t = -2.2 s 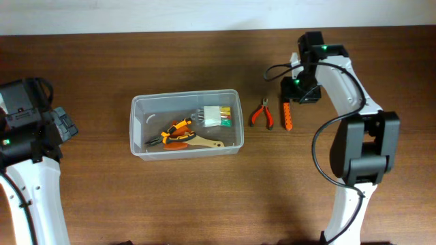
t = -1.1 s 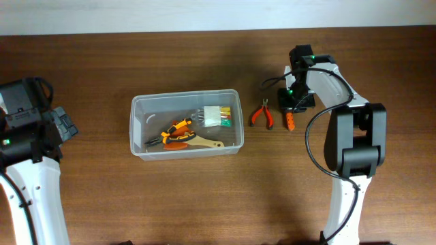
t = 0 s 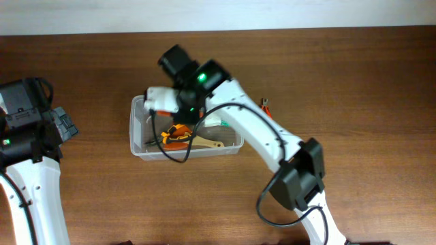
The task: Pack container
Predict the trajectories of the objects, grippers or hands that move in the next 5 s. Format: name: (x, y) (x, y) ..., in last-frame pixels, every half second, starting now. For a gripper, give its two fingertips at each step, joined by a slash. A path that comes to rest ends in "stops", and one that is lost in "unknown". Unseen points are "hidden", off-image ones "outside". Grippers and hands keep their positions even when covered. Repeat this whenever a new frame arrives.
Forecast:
orange socket rail: (179, 113) (171, 125) (167, 131) stops
small red-handled pliers: (262, 115) (262, 115) (262, 115) (262, 115) (262, 115) (262, 115) (262, 114) (263, 114) (270, 88) (207, 96) (169, 117)
robot's right gripper: (176, 115)/(176, 113) (168, 126)/(166, 110) (226, 84)/(242, 69) (280, 96)/(292, 97) (272, 118)/(284, 118) (266, 119)/(277, 118) (263, 121)/(269, 121) (266, 122)/(267, 122) (279, 90)/(280, 90) (201, 85)/(202, 84) (169, 122)/(168, 120)

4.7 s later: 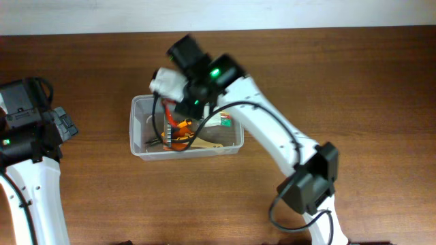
small red-handled pliers: (175, 112) (165, 119) (155, 127) stops
robot's left gripper: (13, 148)/(54, 125) (13, 148)/(54, 125) (13, 148)/(54, 125) (13, 148)/(54, 125) (13, 148)/(54, 125) (13, 148)/(54, 125) (13, 148)/(54, 125) (13, 148)/(54, 125) (13, 148)/(54, 125) (13, 148)/(54, 125) (14, 155)/(65, 128)
robot's right gripper: (180, 105)/(181, 104) (167, 128)/(166, 108) (198, 125)/(211, 94) (224, 92)/(254, 65) (229, 78)/(265, 61) (334, 61)/(389, 41) (311, 160)/(351, 145) (296, 179)/(329, 167) stops

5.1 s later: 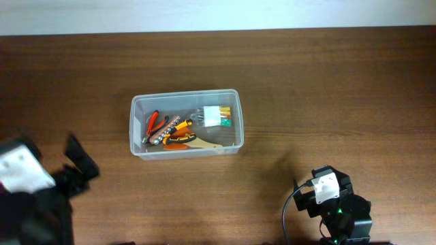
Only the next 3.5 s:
robot's left gripper: (25, 156)/(76, 131) (87, 164)/(124, 152) (89, 170)/(125, 156) (87, 173)/(122, 158) stops

